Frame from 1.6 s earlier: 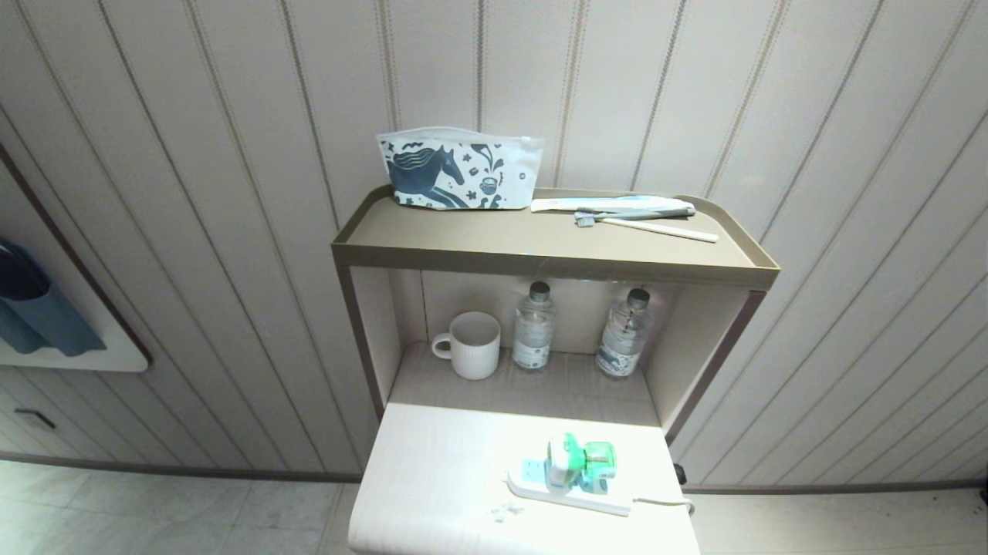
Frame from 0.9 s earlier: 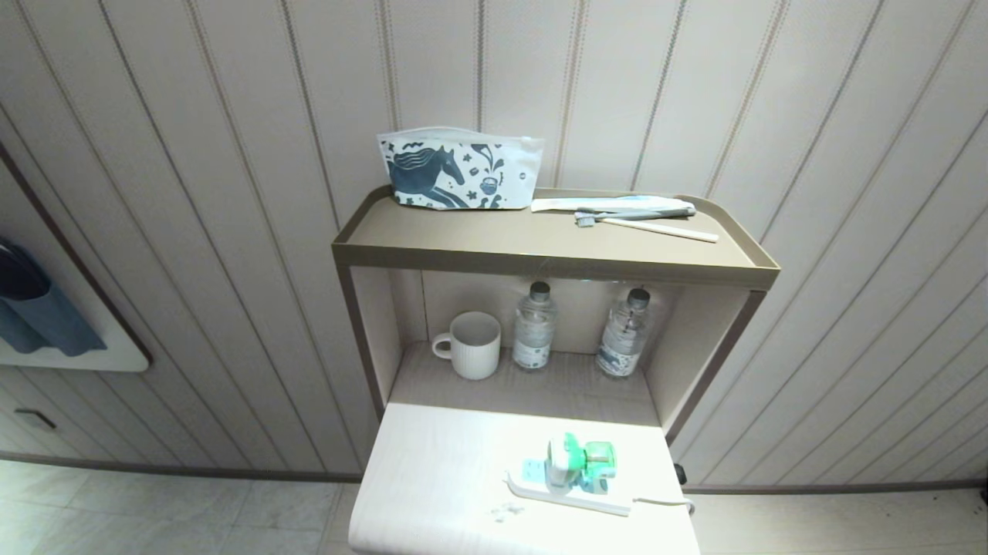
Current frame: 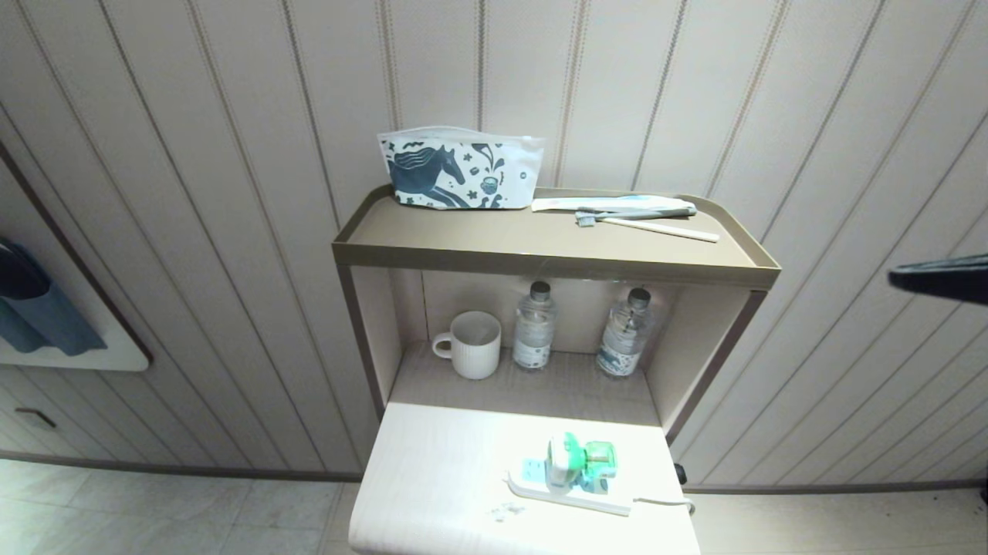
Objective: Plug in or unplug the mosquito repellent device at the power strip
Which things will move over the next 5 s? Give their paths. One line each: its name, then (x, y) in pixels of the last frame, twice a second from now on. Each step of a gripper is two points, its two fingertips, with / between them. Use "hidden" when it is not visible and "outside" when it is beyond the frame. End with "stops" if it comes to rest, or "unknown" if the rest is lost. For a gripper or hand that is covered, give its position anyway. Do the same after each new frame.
robot's left gripper: outside outside outside outside outside outside outside outside outside outside (275, 329)/(277, 329)
robot's right gripper: (891, 272)/(893, 270) (693, 400)/(693, 397) (652, 421)/(652, 418) (603, 462)/(604, 413) (587, 506)/(584, 434) (571, 502)/(564, 426) (569, 492)/(565, 419) (561, 490)/(557, 418) (562, 478)/(560, 439) stops

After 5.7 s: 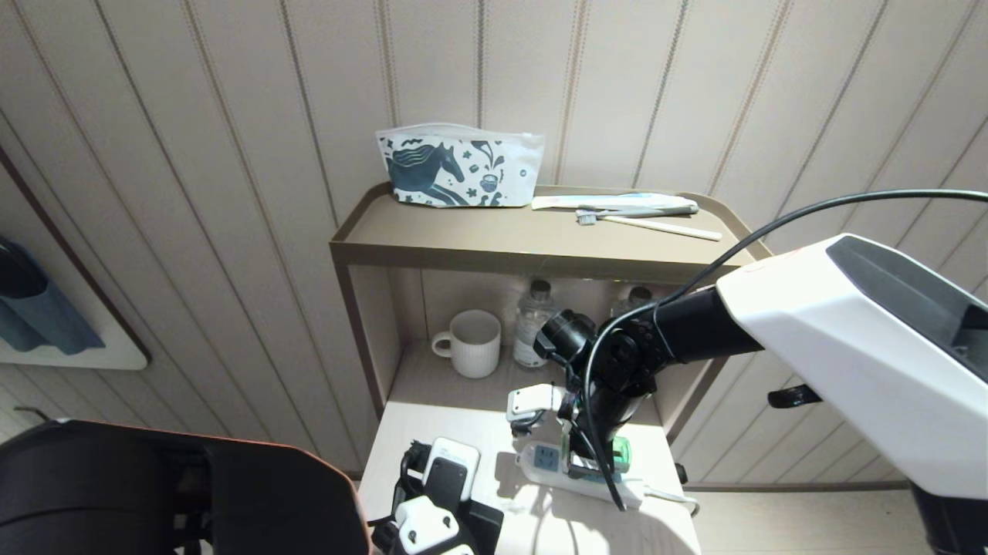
robot's left gripper: (468, 461)/(470, 462) (519, 524)/(521, 525) (554, 538)/(556, 539) (548, 544)/(549, 545) (525, 507)/(527, 507) (484, 448)/(485, 449) (488, 442)/(489, 442) (533, 455)/(535, 456) (533, 463)/(535, 464) stops

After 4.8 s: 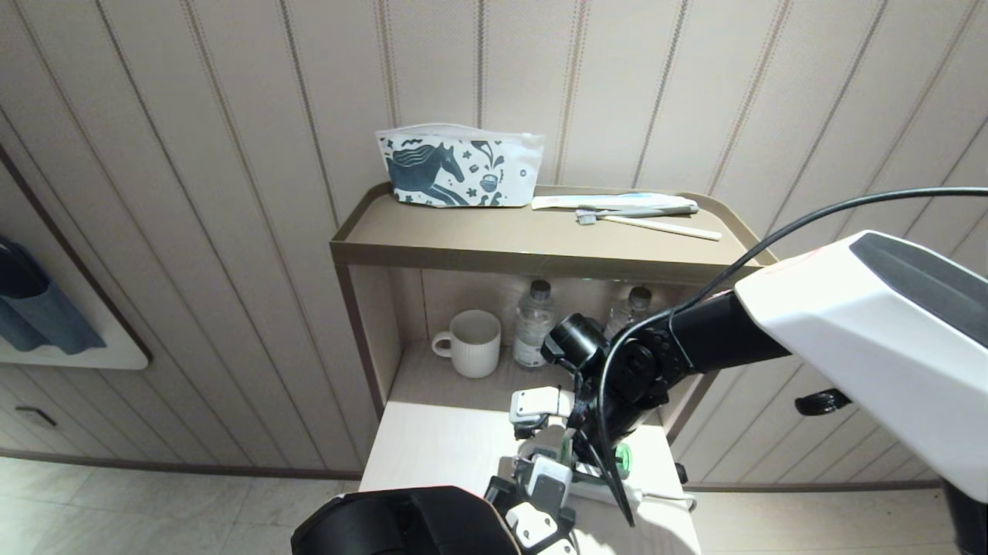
green and white mosquito repellent device: (597, 455) (600, 458) (603, 462) (604, 466) (602, 472) (600, 474) (599, 472) (594, 469) (584, 464) (591, 454) (595, 434)
white power strip: (579, 476) (580, 481) (581, 486) (581, 491) (580, 496) (580, 499) (581, 499) (579, 498) stops
robot's right gripper: (570, 478)/(571, 439) (580, 497)/(580, 455) (583, 514)/(581, 471) (580, 516)/(578, 473) (571, 508)/(571, 466) (563, 500)/(564, 458) (560, 494)/(562, 453) (557, 503)/(559, 463) (543, 493)/(545, 453) (551, 479)/(553, 439) (554, 473)/(556, 432)

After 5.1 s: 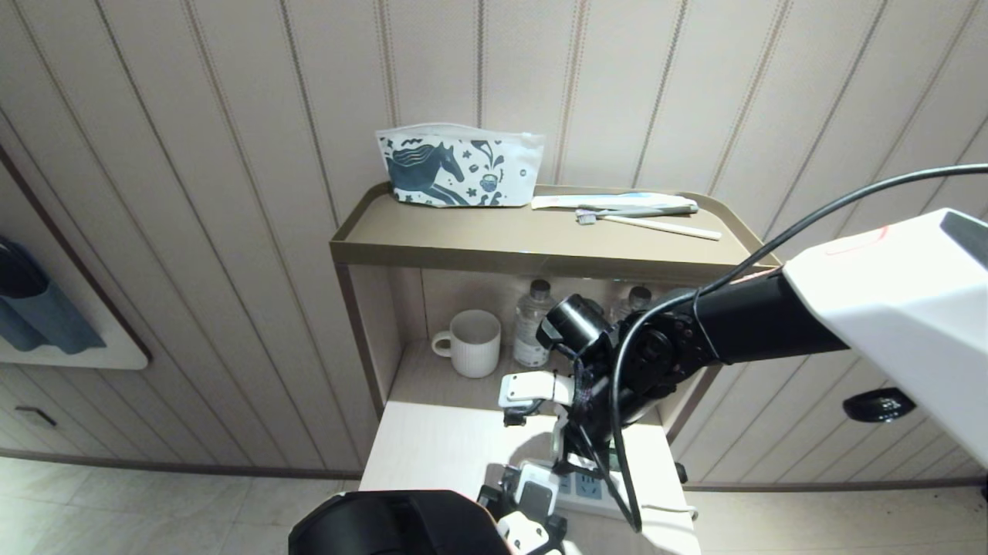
green and white mosquito repellent device: (596, 432) (620, 427) (644, 422) (688, 426) (774, 444) (841, 453) (862, 448) (858, 449) (844, 453) (837, 459) (828, 445)
robot's left gripper: (532, 471)/(533, 471) (521, 456)/(522, 456) (469, 433)/(471, 434) (311, 329)/(313, 329) (46, 216)/(49, 215) outside outside outside outside outside outside
robot's right gripper: (555, 472)/(557, 431) (579, 456)/(582, 417) (598, 445)/(603, 405) (646, 453)/(650, 406) (738, 468)/(744, 409) (791, 470)/(811, 415) (787, 418)/(826, 390) (804, 426)/(849, 404) (792, 428)/(839, 408) (771, 435)/(816, 415) (769, 405)/(816, 389)

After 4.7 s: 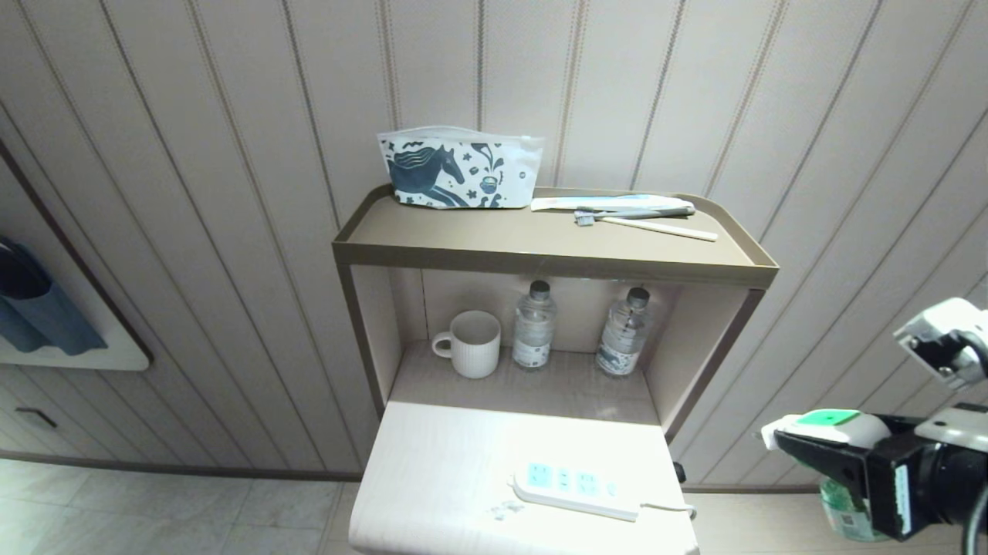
green and white mosquito repellent device: (838, 462) (825, 437) (827, 427) (835, 423) (842, 419) (838, 408) (791, 368) (743, 328) (702, 310) (673, 307) (662, 303)
white power strip: (577, 490) (578, 490) (580, 479) (591, 454) (601, 428) (610, 407) stops
robot's right gripper: (773, 435)/(819, 415) (765, 410)/(811, 393) (769, 399)/(816, 382) (779, 398)/(827, 381) (786, 387)/(834, 372) (782, 373)/(830, 361) (737, 276)/(790, 278) (700, 275)/(751, 278) (662, 286)/(708, 289) (643, 268)/(687, 270) (633, 271)/(675, 272)

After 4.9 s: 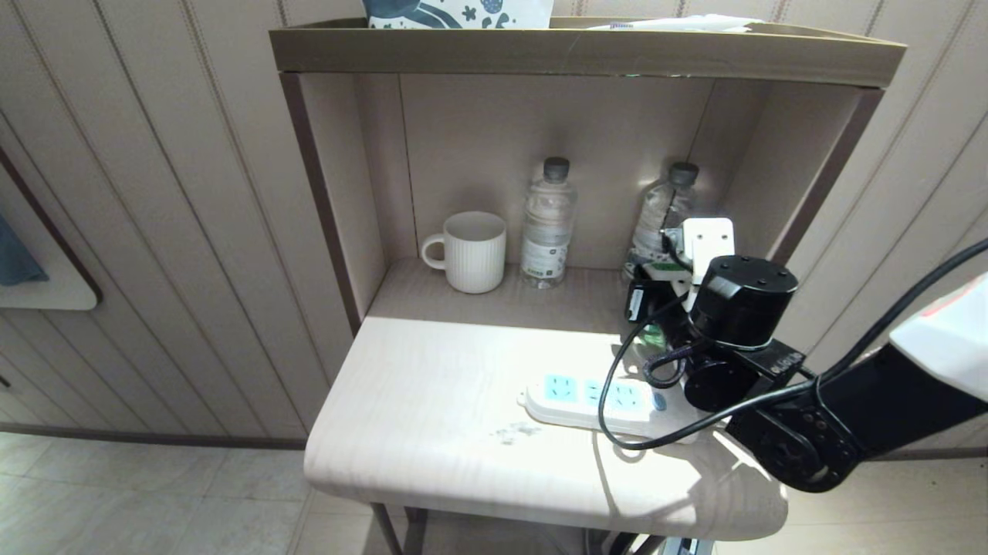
robot's right gripper: (636, 268)/(679, 270) (628, 276)/(670, 277) (623, 275)/(684, 277) (626, 268)/(703, 271) (654, 266)/(745, 269) (747, 290)/(795, 286) (946, 361)/(950, 360) outside outside stops

